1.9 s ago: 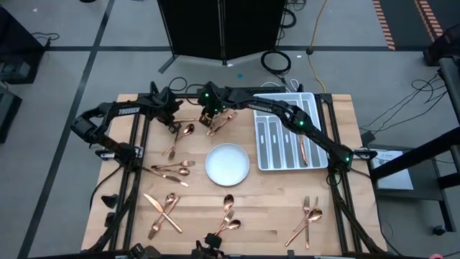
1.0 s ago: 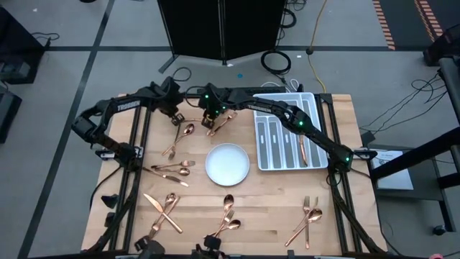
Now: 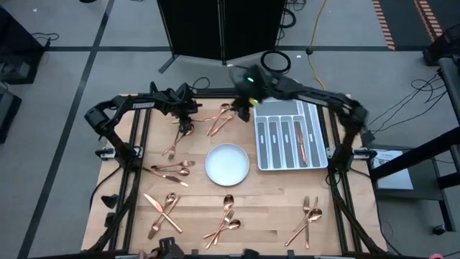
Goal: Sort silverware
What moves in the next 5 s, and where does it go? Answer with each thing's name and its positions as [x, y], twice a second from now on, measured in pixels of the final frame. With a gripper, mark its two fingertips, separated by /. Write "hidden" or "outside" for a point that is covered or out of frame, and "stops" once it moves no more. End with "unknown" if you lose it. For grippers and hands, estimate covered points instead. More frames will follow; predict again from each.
robot's right gripper: [231, 111]/[232, 107] [256, 123]/[258, 120] [257, 128]/[258, 125] [254, 134]/[255, 130] [254, 131]/[255, 127] [252, 135]/[253, 131] [251, 145]/[252, 141] stops

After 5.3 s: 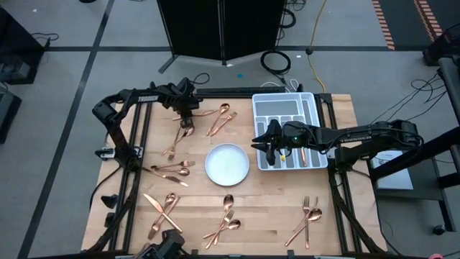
copper knife: [195, 115] [195, 114] [199, 111] [210, 116] [226, 119] [238, 119] [239, 119] [249, 115] [277, 115] [297, 126] [301, 140]
robot's left gripper: [191, 114]/[191, 116] [191, 114]/[191, 116] [196, 112]/[196, 113] [211, 115]/[210, 116] [226, 123]/[225, 125] [235, 121]/[235, 123] [235, 120]/[235, 122] [231, 105]/[231, 112] [217, 126]/[215, 133] [226, 145]/[221, 153] [226, 145]/[220, 154]
robot's right gripper: [251, 145]/[252, 141] [251, 141]/[253, 137] [253, 138]/[254, 134] [250, 133]/[252, 129] [243, 122]/[246, 113] [231, 125]/[235, 114] [232, 119]/[234, 113] [240, 113]/[240, 112] [276, 109]/[276, 109] [292, 130]/[293, 129] [298, 138]/[299, 137]

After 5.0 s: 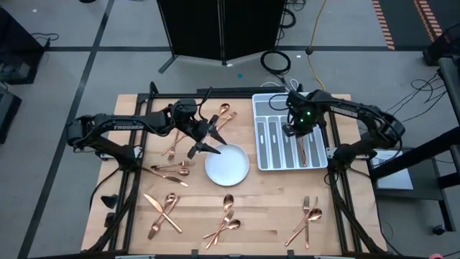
robot's left gripper: [226, 145]/[220, 154] [226, 146]/[220, 154] [224, 144]/[220, 152] [209, 140]/[209, 149] [189, 160]/[190, 168] [167, 170]/[168, 178] [162, 171]/[162, 179] [160, 171]/[159, 180] [160, 173]/[159, 178] stops
robot's right gripper: [298, 138]/[299, 137] [303, 143]/[305, 142] [299, 141]/[306, 139] [273, 118]/[277, 114] [249, 140]/[250, 133] [238, 152]/[239, 144] [241, 154]/[242, 147] stops

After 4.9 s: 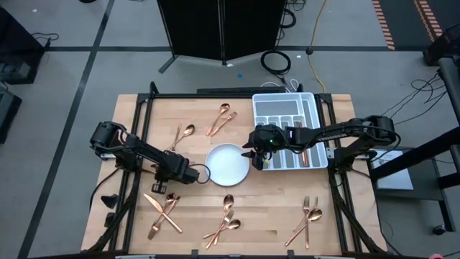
copper knife: [165, 176] [167, 176] [173, 177] [173, 177] [173, 177] [175, 177] [178, 179] [189, 182] stops
robot's left gripper: [160, 175]/[160, 176] [164, 175]/[164, 175] [170, 175]/[170, 175] [170, 175]/[168, 180] [174, 174]/[172, 179] [173, 176]/[172, 176] [176, 178]/[176, 179] [176, 179]/[176, 179] [166, 178]/[164, 183] stops

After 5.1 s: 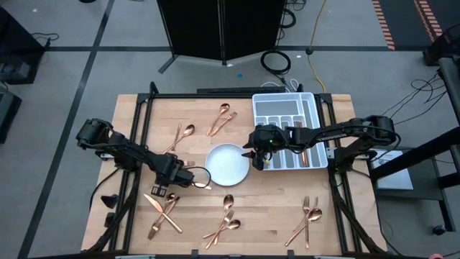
copper knife: [188, 183] [188, 182] [191, 185] [192, 185] [193, 185] [193, 185] [193, 185] [196, 186] [196, 186] stops
robot's left gripper: [165, 175]/[163, 180] [166, 177]/[165, 179] [169, 180]/[169, 180] [193, 186]/[193, 188] [189, 184]/[188, 190] [189, 184]/[188, 187] [189, 186]/[189, 187] [192, 182]/[192, 182] [192, 181]/[191, 186] [192, 181]/[191, 185] [192, 187]/[192, 188]

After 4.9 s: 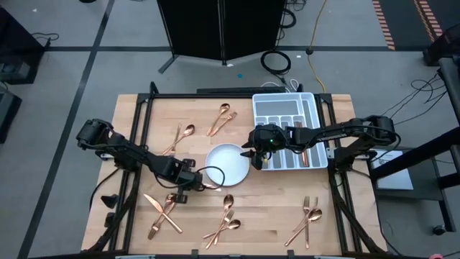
copper knife: [198, 183] [193, 179] [193, 179] [194, 179] [196, 181] [195, 179] [207, 188] [207, 188] [206, 188] [204, 190] [205, 192]
robot's left gripper: [192, 186]/[192, 187] [198, 179]/[198, 179] [198, 180]/[198, 184] [197, 181]/[197, 187] [195, 188]/[195, 189] [201, 173]/[201, 173] [202, 175]/[201, 176] [205, 183]/[203, 191] [202, 185]/[201, 190] [205, 182]/[205, 182] [205, 184]/[204, 186]

